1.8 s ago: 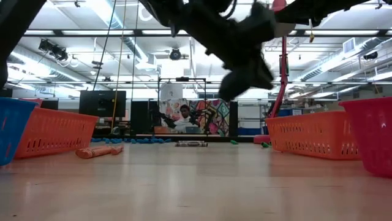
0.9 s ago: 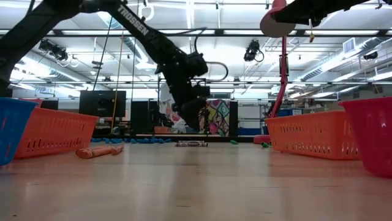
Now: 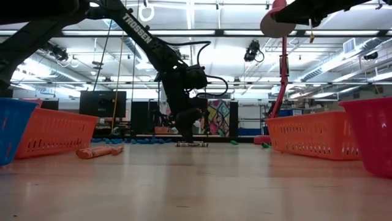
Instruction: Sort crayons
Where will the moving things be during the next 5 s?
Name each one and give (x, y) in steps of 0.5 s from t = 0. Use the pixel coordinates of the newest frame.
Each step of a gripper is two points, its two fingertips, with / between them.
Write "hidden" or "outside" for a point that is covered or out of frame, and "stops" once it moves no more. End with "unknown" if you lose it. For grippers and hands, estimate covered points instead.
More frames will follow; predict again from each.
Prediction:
brown crayon: (190, 143) (186, 140) (189, 136) (214, 123) (256, 101) (281, 85) hidden hidden hidden hidden hidden
robot's left gripper: (189, 145)/(189, 145) (187, 145)/(187, 145) (184, 135)/(184, 136) (213, 125)/(214, 126) (258, 96)/(258, 98) (297, 89)/(297, 91) (308, 101)/(306, 108) (284, 88)/(283, 97) (217, 121)/(214, 128) (198, 138)/(198, 141) (191, 143)/(191, 145)

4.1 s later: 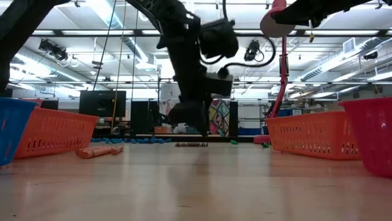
dark brown crayon: (192, 145) (192, 145) (193, 145) (194, 145) (196, 142) (199, 138) (220, 121) (268, 84) (308, 77) (309, 98) hidden
robot's left gripper: (208, 129)/(206, 135) (197, 140)/(197, 142) (190, 144)/(190, 145) (191, 145)/(191, 146) (191, 150)/(191, 151) (193, 148)/(193, 148) (210, 129)/(210, 129) (266, 90)/(266, 90) (305, 77)/(306, 78) (307, 101)/(309, 103) (297, 88)/(299, 93)

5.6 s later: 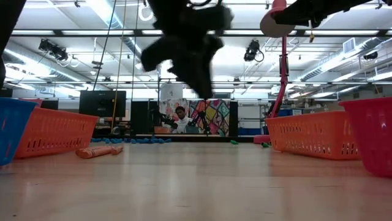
orange crayon: (117, 150) (117, 150) (117, 150) (117, 150) (117, 150) (127, 151) (136, 150) (145, 150) (146, 150) (143, 149) (144, 144)
orange crayon: (99, 152) (99, 152) (99, 152) (99, 152) (99, 152) (116, 153) (124, 152) stops
orange crayon: (91, 150) (91, 150) (91, 150) (91, 150) (91, 150) (85, 151) stops
robot's left gripper: (214, 94)/(209, 98) (157, 113)/(146, 115) (140, 128)/(126, 128) (139, 130)/(125, 130) (122, 145)/(111, 144) (128, 150)/(122, 149) (137, 148)/(131, 148) (147, 148)/(142, 149) (154, 148)/(141, 150) (146, 152)/(141, 152) (147, 151)/(145, 151)

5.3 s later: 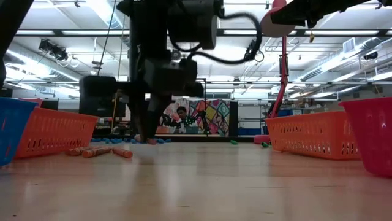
orange crayon: (146, 140) (151, 96) (98, 73) (44, 49) (13, 35) (2, 26) hidden hidden hidden hidden hidden
robot's left gripper: (148, 142)/(145, 142) (155, 98)/(152, 98) (105, 59)/(100, 59) (55, 47)/(49, 46) outside outside outside outside (34, 82)/(47, 85) (119, 118)/(132, 120) (135, 124)/(133, 129)
robot's right gripper: (271, 18)/(272, 21) (271, 19)/(272, 22) (270, 19)/(272, 22) (268, 19)/(269, 23) (256, 16)/(257, 21) (251, 8)/(250, 15) (253, 1)/(252, 9) outside/(254, 5) (256, 1)/(254, 8) (269, 2)/(267, 9) (275, 3)/(272, 10)

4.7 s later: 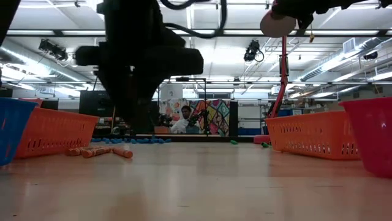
orange crayon: (123, 152) (123, 152) (123, 152) (124, 152) (124, 152) (123, 152) (127, 142) (131, 107) (131, 51) hidden hidden
orange crayon: (97, 152) (97, 152) (94, 152) (95, 152) (93, 152) (83, 152) stops
blue plastic basket: (13, 130) (13, 130) (13, 130) (13, 130) (13, 130) (8, 127) (6, 123) stops
robot's left gripper: (128, 122)/(138, 125) (137, 132)/(127, 138) (131, 142)/(120, 146) (129, 143)/(117, 147) (123, 156)/(115, 158) (118, 155)/(116, 156) (123, 143)/(121, 144) (127, 108)/(124, 109) (127, 58)/(123, 58) outside outside
robot's right gripper: (275, 1)/(272, 9) (275, 3)/(272, 10) (276, 6)/(272, 13) (276, 6)/(273, 14) (276, 6)/(273, 14) (276, 6)/(273, 14) (276, 6)/(273, 14) (276, 6)/(273, 14) (276, 6)/(273, 14) (276, 6)/(273, 14) (269, 9)/(267, 16)

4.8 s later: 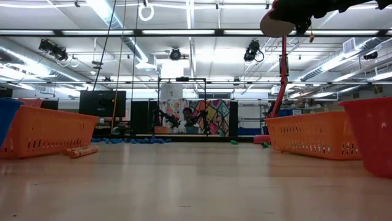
robot's left gripper: outside outside outside outside outside outside outside (73, 39)/(73, 39) (107, 109)/(111, 111) (98, 111)/(107, 116) (112, 97)/(119, 102)

